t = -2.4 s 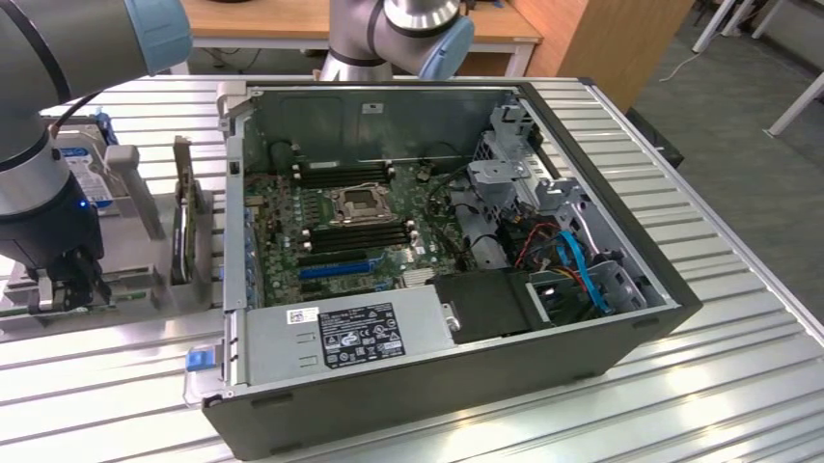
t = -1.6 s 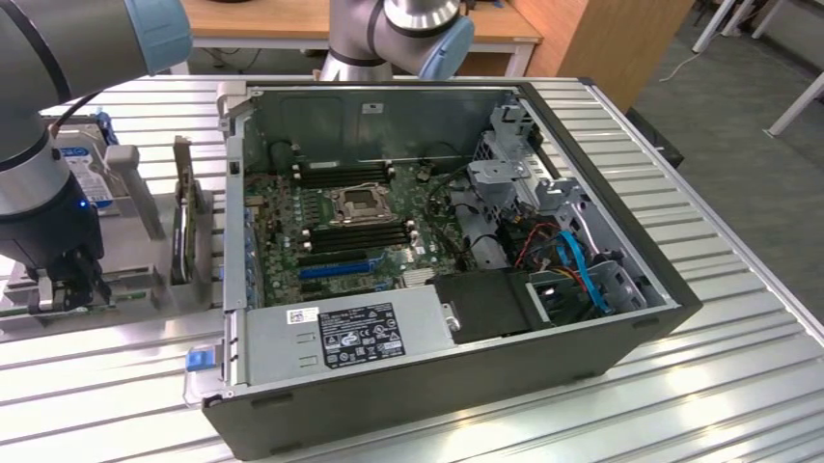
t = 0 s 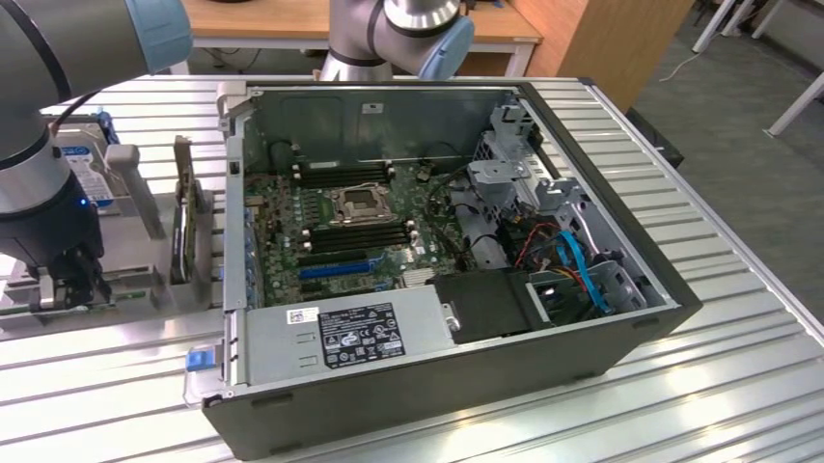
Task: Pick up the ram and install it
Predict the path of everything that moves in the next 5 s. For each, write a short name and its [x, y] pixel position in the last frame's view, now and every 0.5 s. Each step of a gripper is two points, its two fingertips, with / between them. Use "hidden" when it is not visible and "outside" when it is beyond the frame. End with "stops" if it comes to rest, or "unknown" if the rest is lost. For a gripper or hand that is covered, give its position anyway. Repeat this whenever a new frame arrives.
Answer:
green RAM stick: [75, 306] [75, 306] [75, 306] [75, 306] [74, 305] [72, 303] [69, 301] [67, 300] [64, 296] [61, 292] [59, 288]
black robot gripper: [98, 304]/[100, 297] [98, 304]/[100, 297] [98, 304]/[100, 297] [97, 303]/[100, 296] [95, 301]/[98, 295] [93, 299]/[96, 293] [91, 297]/[94, 290] [89, 295]/[92, 288] [86, 291]/[89, 285] [83, 287]/[85, 281] [79, 283]/[82, 277]

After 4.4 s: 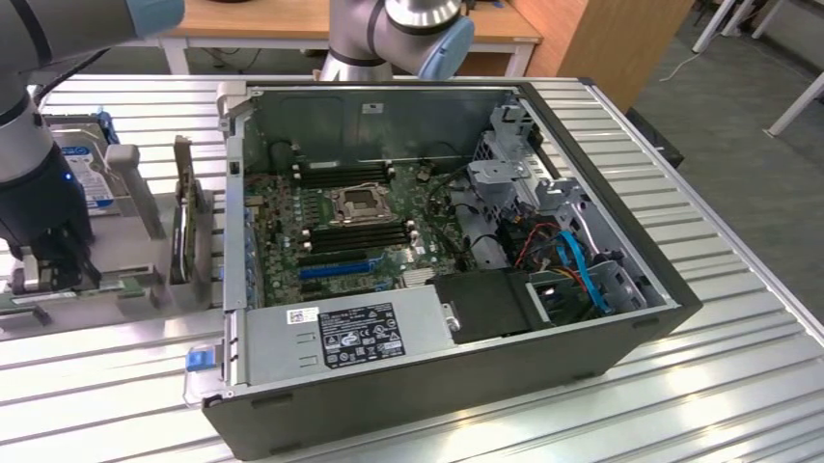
green RAM stick: [62, 293] [59, 289] [56, 285] [52, 279] [48, 273] [44, 266] [41, 260] [37, 254] [33, 248] [28, 241] [24, 234]
black robot gripper: [84, 288]/[86, 282] [80, 284]/[82, 278] [76, 280]/[79, 273] [72, 274]/[75, 268] [68, 268]/[71, 261] [64, 262]/[67, 255] [60, 256]/[62, 249] [55, 249]/[58, 243] [50, 243]/[53, 237] [46, 237]/[48, 230] [41, 230]/[43, 224]

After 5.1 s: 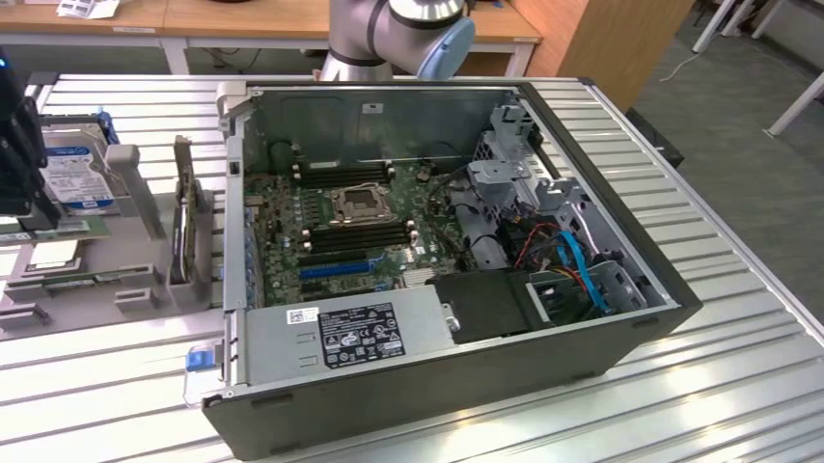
green RAM stick: [23, 233] [18, 225] [13, 218] [8, 210] [5, 203] [4, 195] [2, 188] [1, 180] [0, 172] stops
black robot gripper: [40, 229]/[43, 223] [35, 221]/[37, 215] [29, 213]/[32, 207] [24, 205]/[26, 199] [19, 198]/[21, 191] [14, 190]/[17, 184] [10, 183]/[13, 177] [6, 176]/[8, 169] [1, 168]/[4, 162] [5, 167]/[7, 160] [8, 165]/[11, 159]

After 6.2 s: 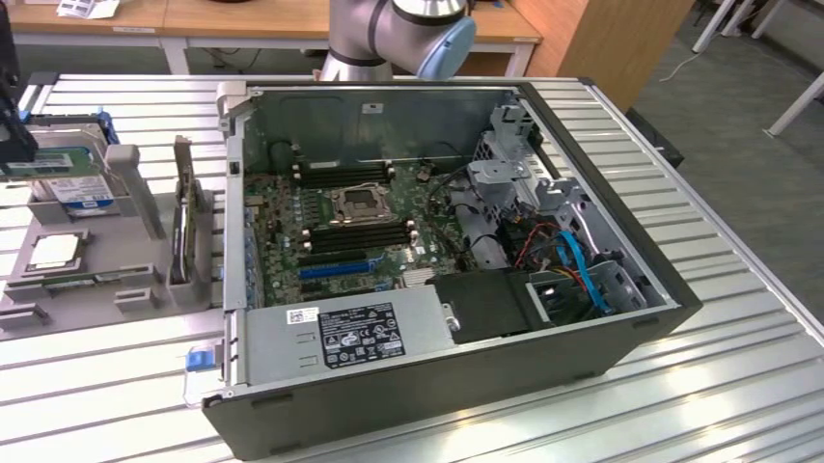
green RAM stick: [1, 166] [9, 166] [18, 166] [30, 165] [43, 164] [54, 164] [65, 163] [75, 163] [85, 162] [95, 162] [106, 161]
black robot gripper: [17, 161]/[19, 154] [28, 160]/[30, 154] [39, 160]/[42, 153] [52, 159]/[55, 152] [65, 158]/[68, 152] [77, 158]/[80, 152] [88, 158]/[91, 151] [99, 158]/[102, 151] [110, 157]/[112, 151] [121, 157]/[124, 150] [134, 156]/[136, 150]

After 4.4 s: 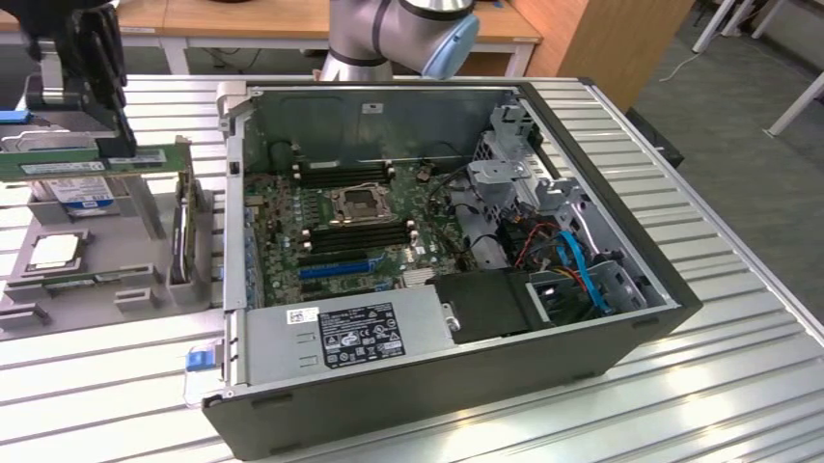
green RAM stick: [93, 162] [104, 162] [115, 161] [127, 161] [140, 160] [153, 160] [167, 159] [179, 158] [196, 157] [212, 157] [226, 157]
black robot gripper: [118, 157]/[121, 150] [131, 156]/[134, 150] [144, 156]/[147, 149] [157, 155]/[160, 149] [171, 154]/[173, 148] [184, 154]/[185, 147] [198, 153]/[199, 147] [210, 153]/[211, 147] [227, 152]/[228, 146] [243, 151]/[244, 145] [256, 150]/[258, 144]

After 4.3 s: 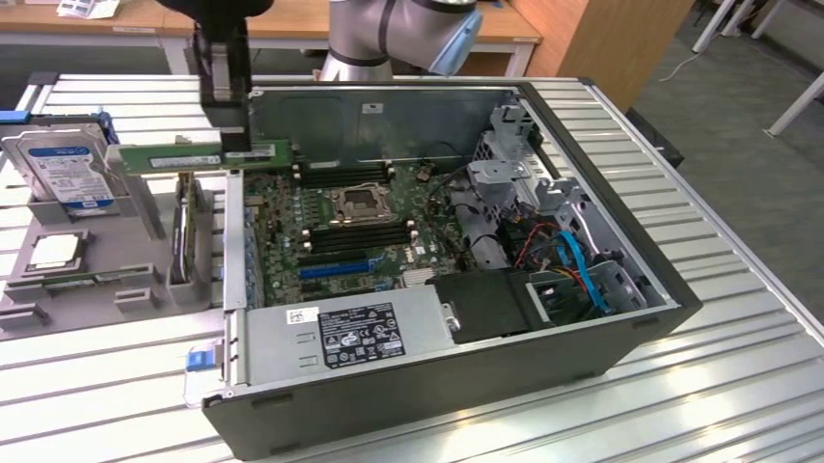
green RAM stick: [206, 157] [220, 157] [234, 156] [247, 155] [260, 155] [273, 154] [286, 154] [300, 153] [313, 153] [326, 152] [339, 152]
black robot gripper: [237, 152]/[238, 145] [251, 150]/[252, 144] [264, 150]/[265, 143] [277, 149]/[278, 143] [290, 148]/[291, 142] [303, 148]/[304, 141] [317, 147]/[317, 141] [331, 147]/[331, 140] [344, 147]/[344, 140] [357, 145]/[357, 139] [370, 145]/[370, 139]

